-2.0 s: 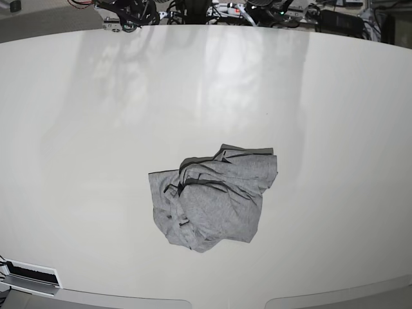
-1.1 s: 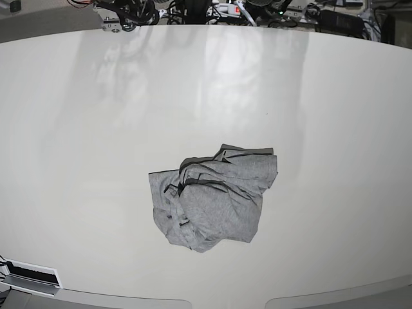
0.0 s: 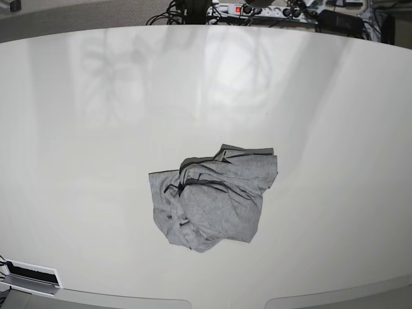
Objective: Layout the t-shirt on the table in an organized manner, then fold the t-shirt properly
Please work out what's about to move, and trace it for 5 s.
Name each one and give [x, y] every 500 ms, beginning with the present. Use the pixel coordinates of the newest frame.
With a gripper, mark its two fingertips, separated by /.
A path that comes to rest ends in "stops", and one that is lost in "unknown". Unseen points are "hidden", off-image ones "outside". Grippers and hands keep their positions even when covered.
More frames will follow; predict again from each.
grey t-shirt: [212, 199] [212, 199] [212, 199] [212, 199] [212, 199] [212, 199] [156, 215] [100, 231] [69, 239] [141, 219] [156, 196]
robot's left gripper: outside [330, 39]/[329, 39] [332, 129]/[332, 128] [293, 154]/[293, 154] [299, 177]/[298, 177] [299, 175]/[299, 175] stops
robot's right gripper: outside [89, 1]/[88, 2] [92, 114]/[90, 114] [146, 166]/[145, 167] [208, 202]/[187, 219] [200, 211]/[199, 212] outside outside outside [169, 276]/[167, 277] [128, 290]/[95, 306]

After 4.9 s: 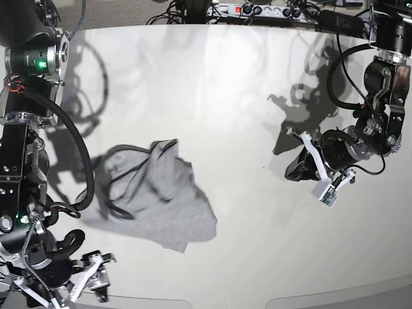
grey t-shirt: [156, 196] [149, 200] [135, 209] [121, 217] [105, 204] [107, 194] [105, 187] [102, 184] stops
robot's right gripper: [109, 299]/outside [176, 202]/[154, 221] [156, 200]/[155, 201] [96, 306]/[94, 307] [5, 244]/[4, 244] [56, 228]/[55, 229] [25, 178]/[15, 179] [54, 228]/[34, 232] [111, 224]/[90, 229] [101, 216]/[88, 218] [113, 235]/[112, 236]

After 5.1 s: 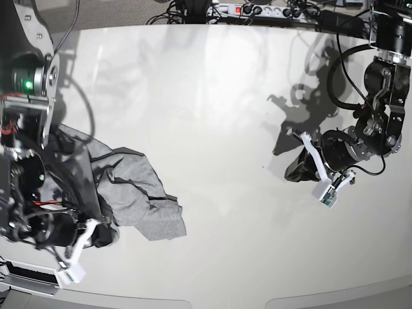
grey t-shirt: [102, 184] [103, 179] [104, 173] [97, 166] [83, 157] [82, 155] [87, 157] [89, 158] [89, 158] [94, 158] [90, 148]
robot's left gripper: [297, 174]/[297, 174] [297, 176]/[296, 176] [298, 176]/[297, 176] [306, 186]/[306, 186] stops
robot's right gripper: [113, 239]/[111, 240] [80, 188]/[78, 189] [61, 120]/[60, 122] [24, 138]/[22, 140] outside outside [34, 200]/[8, 205] [91, 205]/[70, 205] [89, 198]/[88, 199] [95, 217]/[94, 220] [37, 137]/[35, 138]

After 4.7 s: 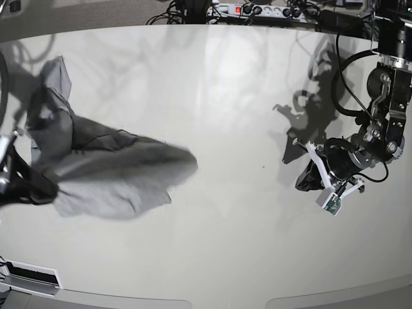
grey t-shirt: [97, 158] [85, 141] [76, 127] [80, 126] [116, 121] [152, 117] [174, 115] stops
robot's left gripper: [307, 184]/[307, 184] [306, 184]/[305, 184] [277, 183]/[277, 182] [274, 183]/[274, 183] [284, 185]/[284, 185] [287, 184]/[287, 184] [321, 169]/[304, 160] [313, 141]/[298, 134] [302, 139]/[301, 139] [329, 164]/[328, 164] [319, 144]/[305, 142]
robot's right gripper: [57, 195]/[56, 197] [18, 106]/[17, 107] outside outside [58, 151]/[57, 151] [178, 140]/[178, 140] [153, 200]/[139, 211] [68, 231]/[56, 235] [63, 154]/[56, 156] [74, 107]/[67, 108] [78, 108]/[71, 110]

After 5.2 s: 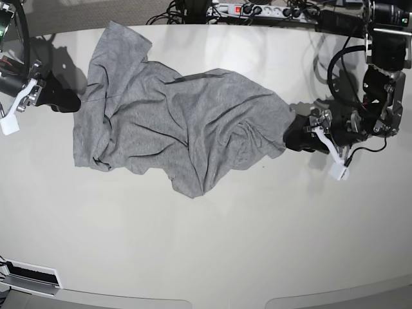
grey t-shirt: [174, 115] [173, 114] [176, 117] [176, 117] [178, 118] [187, 152] [177, 226] [153, 265] [162, 230] [168, 219] [167, 217]
robot's left gripper: [309, 136]/[296, 135] [280, 116]/[279, 116] [293, 127]/[292, 127] [294, 127]/[293, 127] [295, 128]/[293, 128] [335, 178]/[334, 178] [377, 301]/[376, 302] outside outside [344, 215]/[343, 214] outside
robot's right gripper: [78, 108]/[71, 110] [78, 108]/[71, 110] [101, 91]/[82, 96] [91, 97]/[70, 98] [96, 112]/[89, 112] [42, 153]/[41, 153] [9, 240]/[8, 241] outside [6, 249]/[5, 250] [14, 221]/[13, 222] outside

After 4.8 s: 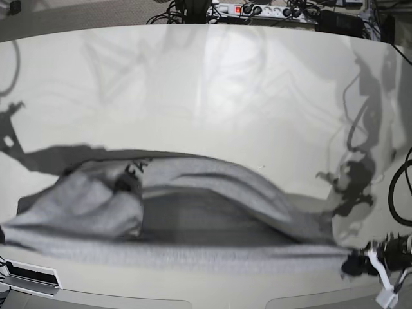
grey t-shirt: [171, 217] [163, 218] [167, 206] [178, 185] stops
robot's left gripper: [355, 264]/[353, 263] outside [351, 221]/[338, 215] [359, 208]/[346, 209] [353, 147]/[345, 150] [325, 126]/[317, 131] [306, 130]/[298, 136] [296, 132]/[287, 138] [304, 134]/[294, 139] [313, 136]/[301, 142] [276, 134]/[276, 134]
robot's right gripper: [5, 238]/[4, 239] outside [17, 216]/[16, 217] stops

